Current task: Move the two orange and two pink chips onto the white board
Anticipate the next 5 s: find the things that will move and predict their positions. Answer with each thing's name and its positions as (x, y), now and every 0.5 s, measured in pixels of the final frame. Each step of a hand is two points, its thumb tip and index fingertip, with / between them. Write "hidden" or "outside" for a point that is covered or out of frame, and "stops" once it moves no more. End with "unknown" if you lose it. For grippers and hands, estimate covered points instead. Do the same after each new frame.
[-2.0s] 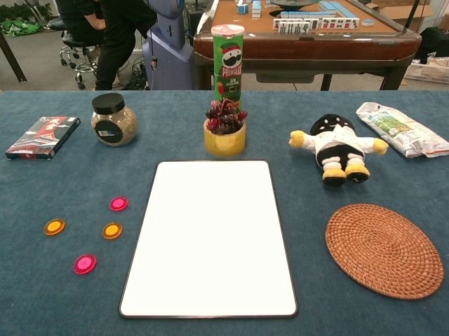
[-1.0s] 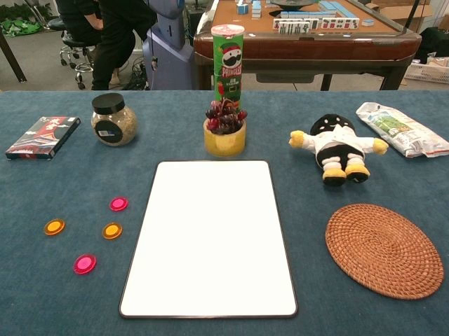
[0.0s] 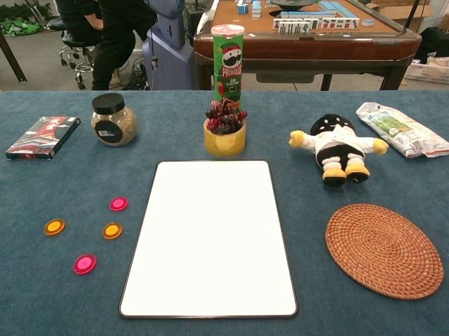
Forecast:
left robot hand: outside outside (6, 197)/(55, 139) (25, 223)/(72, 173) (31, 231)/(71, 190) (39, 233)/(70, 199) (42, 235)/(68, 204) (45, 239)/(67, 211) (47, 239)/(64, 214) (49, 235)/(64, 216) (51, 232)/(66, 216)

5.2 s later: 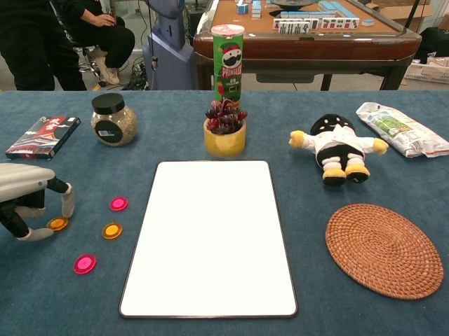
orange chip: (58, 224) (88, 208) (133, 210) (158, 228) (174, 229) (178, 241) (182, 249) stops
left robot hand: (52, 232)/(67, 216) (82, 216)/(98, 199) (126, 220)/(144, 202) (150, 239)/(170, 220) (165, 240)/(185, 221) (162, 247)/(188, 224) (132, 250)/(164, 218) (110, 243)/(139, 213) (101, 240)/(127, 213) (100, 241)/(123, 217) (102, 239)/(121, 220)

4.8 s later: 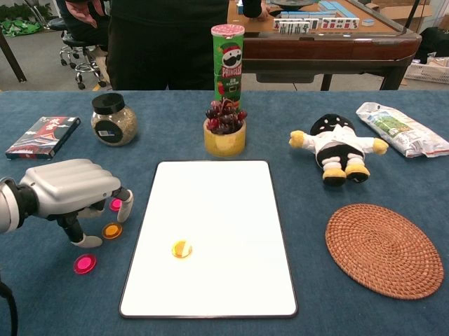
orange chip: (112, 230) (114, 229) (134, 213) (142, 225) (154, 234) (156, 241) stops
left robot hand: (100, 242)/(121, 220) (104, 234)/(121, 220) (124, 220)/(141, 206) (133, 232)/(150, 216) (144, 242)/(161, 225) (138, 244)/(163, 224) (107, 238)/(132, 221) (82, 258)/(110, 239) (78, 269)/(106, 251) (77, 270)/(104, 253) (73, 272)/(96, 256)

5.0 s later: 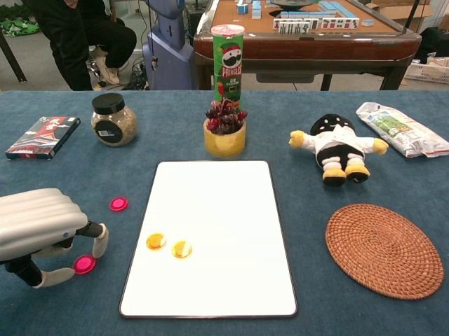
pink chip: (84, 264) (83, 263) (83, 265) (83, 266) (86, 265) (101, 236) (132, 206) (165, 193) (188, 184) (199, 192) (199, 192)
left robot hand: (73, 272)/(96, 256) (71, 273)/(96, 258) (71, 273)/(95, 257) (72, 274)/(95, 258) (75, 273)/(98, 258) (90, 244)/(112, 229) (123, 212)/(143, 199) (157, 198)/(176, 186) (178, 187)/(197, 172) (178, 189)/(209, 158) (143, 201)/(173, 168)

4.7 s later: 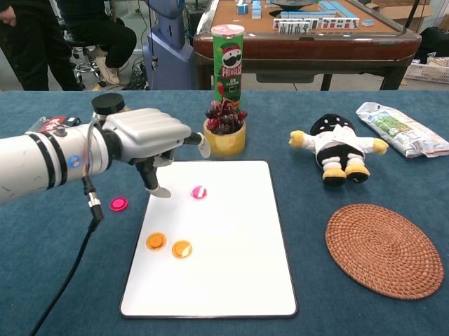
pink chip: (119, 204) (119, 204) (119, 204) (119, 204) (119, 204) (119, 204) (119, 204) (124, 199) (139, 187) (159, 178) (172, 176)
left robot hand: (169, 195)/(206, 155) (120, 206)/(145, 179) (113, 209)/(134, 184) (109, 210)/(128, 186) (111, 210)/(127, 190) (113, 211)/(127, 194) (113, 211)/(126, 196) (118, 206)/(131, 191) (134, 194)/(146, 180) (155, 186)/(166, 171) (167, 184)/(178, 169)

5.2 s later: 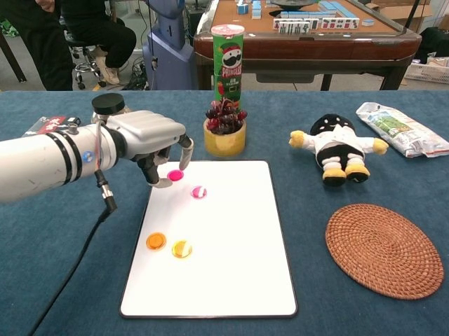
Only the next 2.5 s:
pink chip: (175, 175) (178, 178) (182, 183) stops
left robot hand: (170, 183)/(182, 168) (173, 184)/(186, 167) (165, 181)/(188, 157) (140, 173)/(163, 146) outside outside

